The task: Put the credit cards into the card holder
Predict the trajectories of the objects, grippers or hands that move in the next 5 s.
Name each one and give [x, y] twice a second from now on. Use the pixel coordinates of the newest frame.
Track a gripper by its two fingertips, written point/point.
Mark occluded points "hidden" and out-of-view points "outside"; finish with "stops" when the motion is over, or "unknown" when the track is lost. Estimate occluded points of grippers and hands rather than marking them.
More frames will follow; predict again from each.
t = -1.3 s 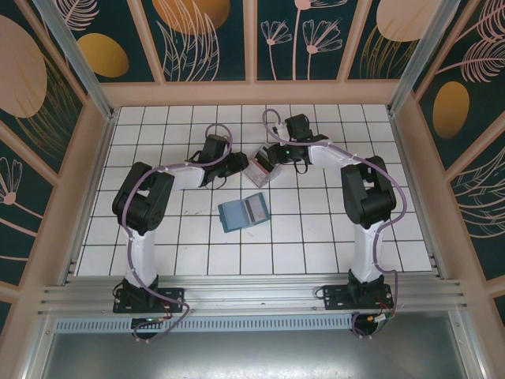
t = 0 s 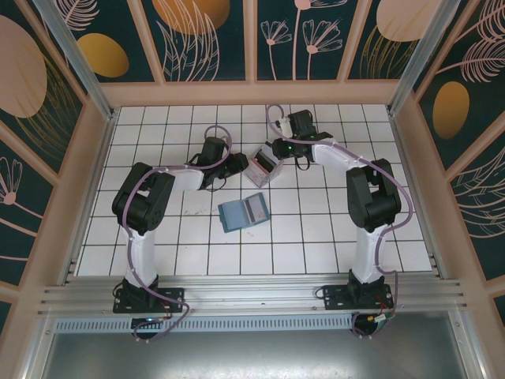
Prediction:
white card with black stripe: [270, 154] [274, 151] [277, 148] [281, 145] [270, 151] [266, 155] [268, 160] [269, 165] [262, 185] [253, 206] [252, 208]
robot's left gripper: [238, 166]/[246, 163] [238, 166]/[246, 163] [238, 166]/[246, 163] [234, 165]/[245, 160] [251, 154]/[255, 150] [259, 155]/[261, 153] [264, 158]/[264, 157] [266, 164]/[266, 164] [252, 168]/[258, 165] [213, 211]/[221, 208] [214, 211]/[219, 209]
robot's right gripper: [275, 149]/[278, 148] [276, 145]/[277, 144] [278, 149]/[279, 149] [286, 142]/[287, 142] [278, 151]/[279, 151] [270, 153]/[270, 153] [273, 160]/[275, 162] [273, 164]/[275, 165] [272, 174]/[272, 174] [259, 203]/[259, 203] [255, 206]/[255, 206]

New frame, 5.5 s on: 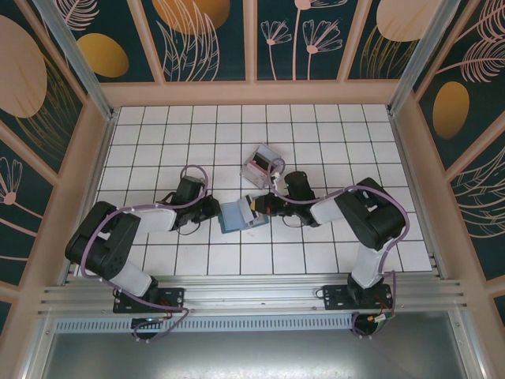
white card with black stripe: [248, 209] [249, 207] [249, 213] [249, 216] [247, 216] [242, 216] [241, 216] [241, 216] [238, 216] [234, 218] [231, 220]
robot's left gripper: [217, 209]/[219, 208] [219, 209]/[220, 208] [219, 209]/[219, 209] [219, 209]/[219, 209] [219, 209]/[219, 209] [219, 209]/[219, 209] [218, 209]/[219, 209] [218, 209]/[219, 209] [218, 210]/[219, 209] [217, 211]/[218, 211] [202, 206]/[210, 203]
robot's right gripper: [252, 206]/[252, 206] [253, 204]/[254, 204] [253, 212]/[253, 212] [255, 215]/[255, 215] [251, 216]/[251, 216] [249, 215]/[250, 215] [242, 213]/[247, 214] [250, 206]/[252, 206] [247, 212]/[247, 212] [244, 215]/[244, 215] [254, 222]/[254, 222]

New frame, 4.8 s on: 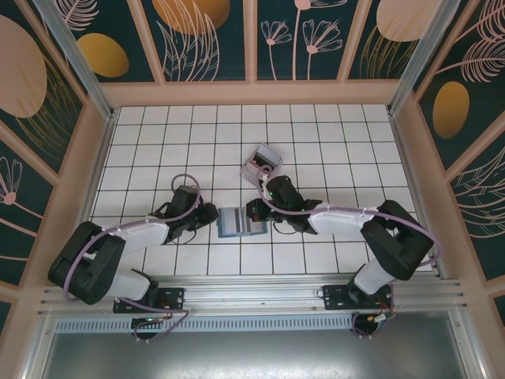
white card with black stripe: [233, 220] [229, 218] [225, 216] [223, 215] stops
blue card holder: [242, 221] [238, 221] [233, 222] [230, 221] [231, 217] stops
robot's left gripper: [207, 216]/[215, 212] [210, 201]/[215, 200] [213, 220]/[215, 220] [215, 235]/[216, 234] [221, 233]/[223, 231] [210, 210]/[218, 207] [238, 159]/[247, 157] [237, 165]/[245, 162] stops
robot's right gripper: [246, 210]/[247, 210] [263, 236]/[264, 236] [255, 206]/[256, 206] [226, 200]/[226, 200] [219, 201]/[219, 201] [247, 158]/[254, 157] [269, 152]/[281, 152] [269, 153]/[281, 153] [268, 155]/[280, 154] [268, 155]/[280, 154] [271, 150]/[282, 150]

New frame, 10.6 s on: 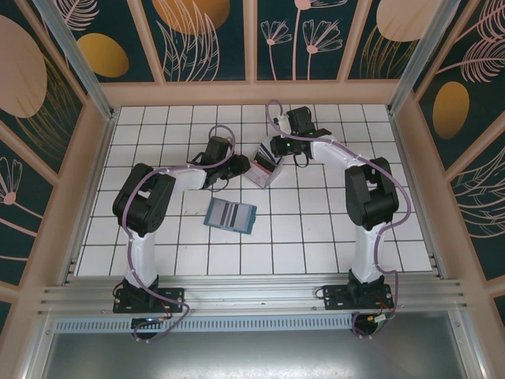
robot's left gripper: [241, 168]/[248, 165] [241, 168]/[248, 165] [241, 168]/[248, 165] [239, 167]/[247, 164] [247, 150]/[255, 146] [257, 142]/[264, 138] [261, 143]/[268, 139] [261, 144]/[268, 140] [259, 148]/[266, 145] [256, 145]/[264, 141] [261, 147]/[265, 145]

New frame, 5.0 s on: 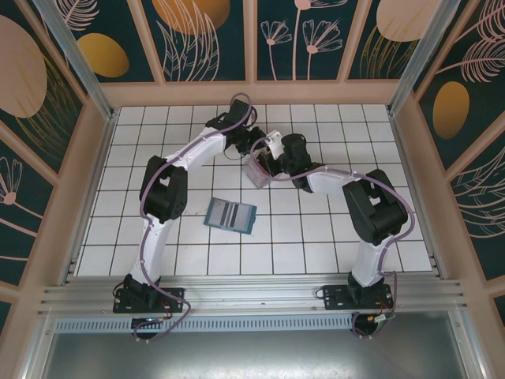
white patterned credit card: hidden hidden hidden [272, 159] [272, 159] [272, 159] [272, 158] [271, 156] [269, 152] stops
robot's left gripper: [261, 147]/[265, 145] [262, 145]/[263, 145] [264, 143]/[265, 143] [264, 142]/[265, 142] [266, 138]/[267, 138] [266, 140]/[266, 140] [266, 140]/[266, 140] [265, 140]/[265, 139] [260, 131]/[260, 131] [259, 135]/[260, 135] [264, 141]/[264, 141]
robot's right gripper: [268, 154]/[269, 154] [268, 155]/[269, 154] [271, 153]/[275, 151] [271, 150]/[275, 148] [269, 152]/[273, 151] [263, 154]/[266, 153] [270, 155]/[272, 154] [273, 154]/[276, 154] [273, 153]/[276, 153] [276, 140]/[280, 140] [272, 153]/[274, 153]

